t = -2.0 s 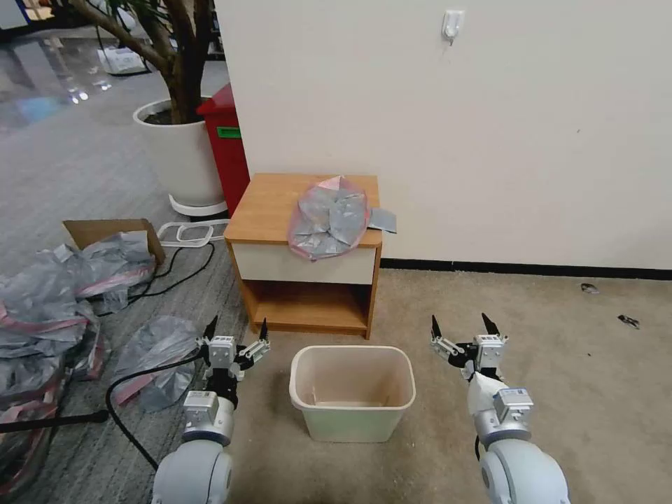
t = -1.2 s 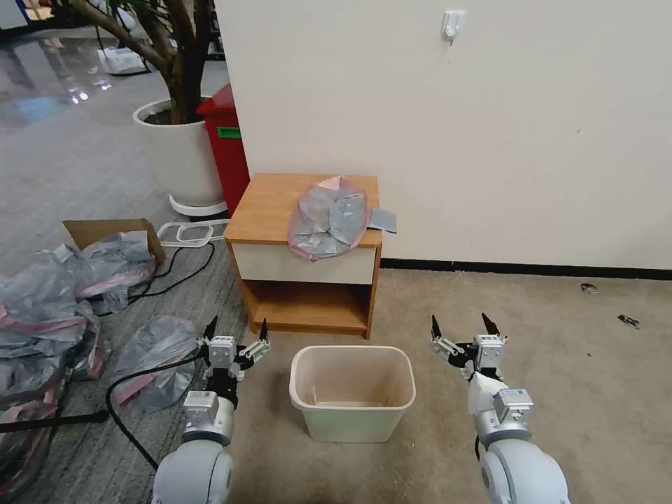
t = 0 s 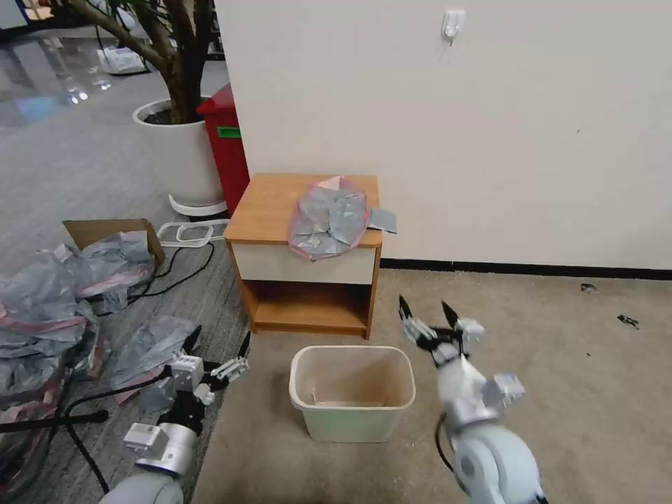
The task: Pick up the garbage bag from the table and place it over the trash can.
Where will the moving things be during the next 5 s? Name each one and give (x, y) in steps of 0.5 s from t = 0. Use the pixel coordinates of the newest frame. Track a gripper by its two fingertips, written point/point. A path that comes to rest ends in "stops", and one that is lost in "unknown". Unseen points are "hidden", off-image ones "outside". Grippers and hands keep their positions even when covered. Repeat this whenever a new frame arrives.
gray garbage bag with pink rim: (333, 219) (333, 219) (333, 219) (333, 219) (333, 219) (330, 218) (328, 219) (321, 240) (309, 324) (303, 374) (304, 372)
robot's left gripper: (201, 328)/(249, 333) (201, 317)/(250, 320) (191, 317)/(242, 321) (189, 316)/(240, 320) (185, 314)/(236, 315) (182, 317)/(232, 316) (183, 318)/(234, 316) (185, 319)/(236, 317) (169, 315)/(221, 312) (177, 319)/(227, 314) (181, 318)/(232, 315)
robot's right gripper: (442, 303)/(401, 296) (407, 258)/(389, 236) (398, 239)/(381, 218) (393, 227)/(376, 206) (388, 226)/(373, 208) (383, 219)/(376, 211) (381, 214)/(381, 214) (368, 225)/(368, 225) (353, 308)/(353, 308) (358, 364)/(358, 364) (370, 366)/(362, 363)

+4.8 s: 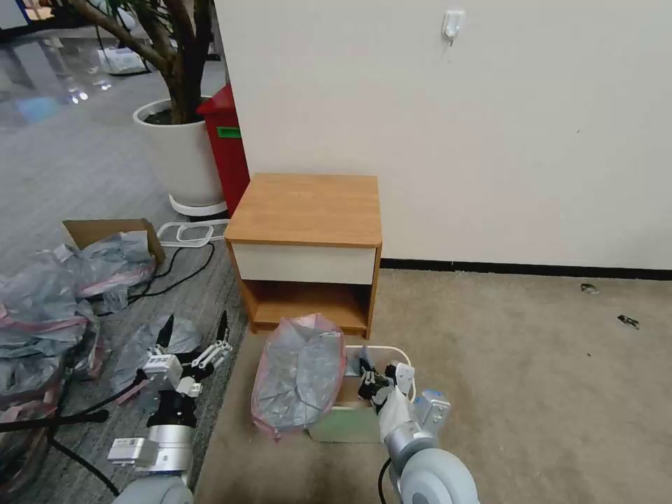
gray garbage bag with pink rim: (303, 374) (304, 369) (305, 365) (310, 366) (314, 366) (319, 367) (319, 366) (317, 365) (318, 365) (322, 362) (326, 357)
robot's left gripper: (175, 318)/(226, 314) (195, 320)/(246, 319) (254, 331)/(299, 343) (254, 344)/(299, 350) (257, 358)/(300, 370) (275, 369)/(316, 380) (260, 354)/(304, 363) (267, 346)/(309, 357) (278, 354)/(316, 366) (279, 362)/(316, 374) (293, 371)/(321, 379)
robot's right gripper: (362, 361)/(361, 361) (383, 368)/(360, 363) (423, 345)/(379, 335) (434, 345)/(390, 333) (439, 348)/(394, 336) (445, 347)/(399, 336) (443, 350)/(397, 339) (446, 355)/(399, 345) (455, 359)/(407, 348) stops

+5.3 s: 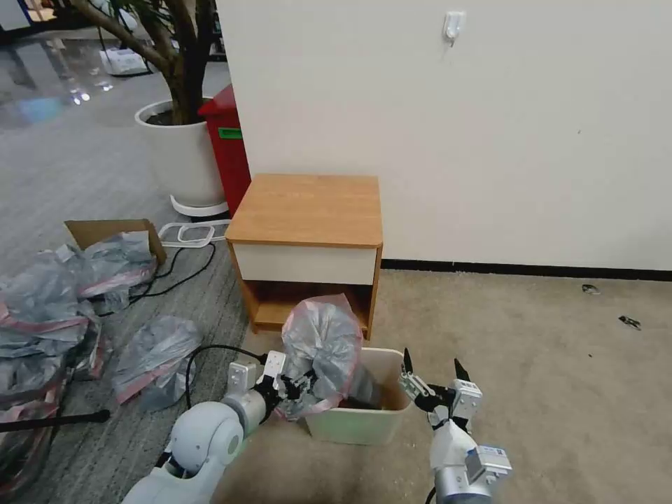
gray garbage bag with pink rim: (326, 360) (319, 364) (300, 348) (306, 345) (306, 347) (308, 345) (302, 345) (302, 344) (310, 344) (325, 345) (333, 345)
pale green trash can: (351, 394) (344, 402) (330, 376) (340, 375) (342, 377) (343, 375) (341, 375) (337, 374) (334, 375) (334, 376) (333, 371)
robot's left gripper: (300, 375)/(315, 379) (298, 375)/(300, 375) (279, 351)/(281, 351) (287, 350)/(289, 350) (287, 352)/(289, 352) (290, 349)/(292, 350) (287, 349)/(289, 349) (285, 348)/(287, 348) stops
robot's right gripper: (455, 361)/(407, 351) (450, 359)/(402, 349) (363, 362)/(321, 362) (344, 359)/(305, 359) (352, 356)/(314, 355) (335, 355)/(305, 356) (322, 353)/(312, 354) (317, 356)/(317, 356) (320, 341)/(320, 341) (362, 317)/(362, 317) (387, 319)/(387, 319)

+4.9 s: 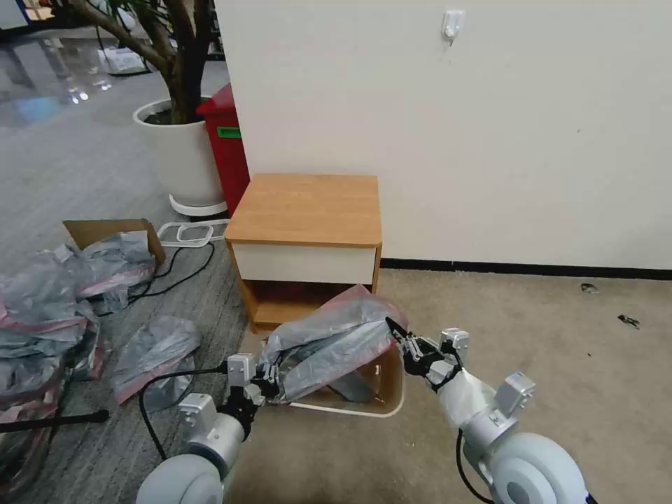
pale green trash can: (333, 373) (332, 362) (331, 358) (331, 353) (331, 348) (328, 340) (323, 341) (323, 337) stops
robot's left gripper: (282, 350)/(284, 350) (279, 342)/(281, 342) (276, 336)/(278, 336) (277, 332)/(278, 332) (279, 331)/(281, 330) (277, 333)/(278, 333) (270, 339)/(271, 339) (273, 336)/(274, 336) (274, 338)/(275, 337) (274, 336)/(275, 335) (273, 332)/(275, 332)
robot's right gripper: (383, 318)/(383, 318) (400, 327)/(400, 327) (405, 339)/(404, 339) (404, 355)/(404, 355) (405, 368)/(400, 370) (432, 364)/(406, 374) (460, 361)/(427, 344) (418, 351)/(402, 326) (403, 339)/(393, 325) (392, 333)/(392, 333) (397, 340)/(397, 339)

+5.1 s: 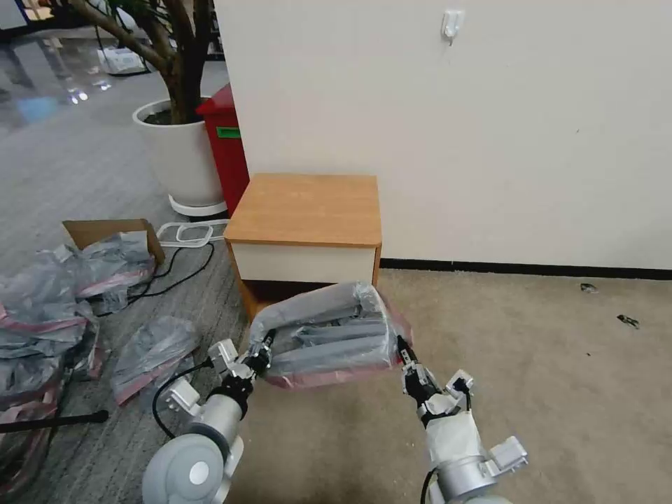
gray garbage bag with pink rim: (330, 336) (334, 330) (330, 326) (327, 329) (331, 334) (337, 338) (348, 337) (345, 335) (317, 326) (308, 353) (314, 366)
pale green trash can: (323, 333) (326, 330) (320, 327) (319, 329) (325, 334) (331, 338) (342, 337) (343, 335) (313, 326) (307, 353) (314, 367)
robot's left gripper: (272, 332)/(273, 331) (281, 334)/(282, 333) (270, 334)/(271, 334) (274, 334)/(275, 334) (277, 338)/(278, 337) (284, 340)/(285, 340) (291, 338)/(292, 337) (295, 334)/(296, 333) (263, 326)/(264, 326) (254, 334)/(256, 334) (264, 339)/(266, 340)
robot's right gripper: (401, 339)/(401, 339) (419, 337)/(419, 337) (439, 331)/(425, 328) (429, 327)/(396, 324) (419, 322)/(399, 321) (412, 318)/(411, 318) (426, 321)/(426, 321) (427, 326)/(427, 326) (434, 332)/(416, 332) (428, 268)/(386, 295) (361, 338)/(355, 351)

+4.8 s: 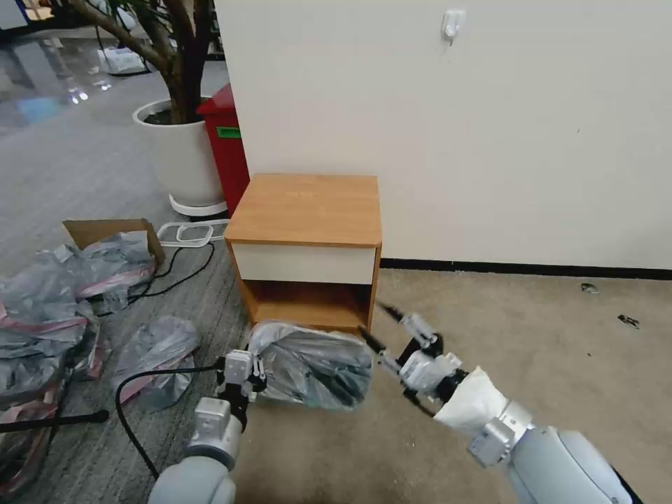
gray garbage bag with pink rim: (310, 364) (320, 369) (337, 376) (348, 381) (339, 381) (339, 390) (341, 401) (343, 411) (348, 413) (353, 411) (355, 411)
pale green trash can: (310, 365) (320, 371) (337, 378) (348, 384) (339, 383) (339, 392) (341, 402) (343, 412) (348, 414) (353, 412) (355, 412)
robot's left gripper: (260, 339)/(262, 339) (271, 341)/(273, 341) (289, 346)/(290, 347) (306, 356)/(308, 356) (288, 355)/(290, 355) (279, 357)/(280, 357) (292, 381)/(293, 380) (294, 397)/(296, 396) (285, 396)/(305, 394) (268, 375)/(309, 376) (217, 335)/(265, 338)
robot's right gripper: (371, 314)/(359, 337) (348, 372)/(348, 372) (336, 377)/(336, 377) (322, 375)/(322, 375) (332, 375)/(332, 376) (363, 322)/(361, 324) (395, 308)/(368, 317) (388, 317)/(344, 340) (382, 322)/(338, 347) (395, 317)/(348, 336) (465, 341)/(414, 345)

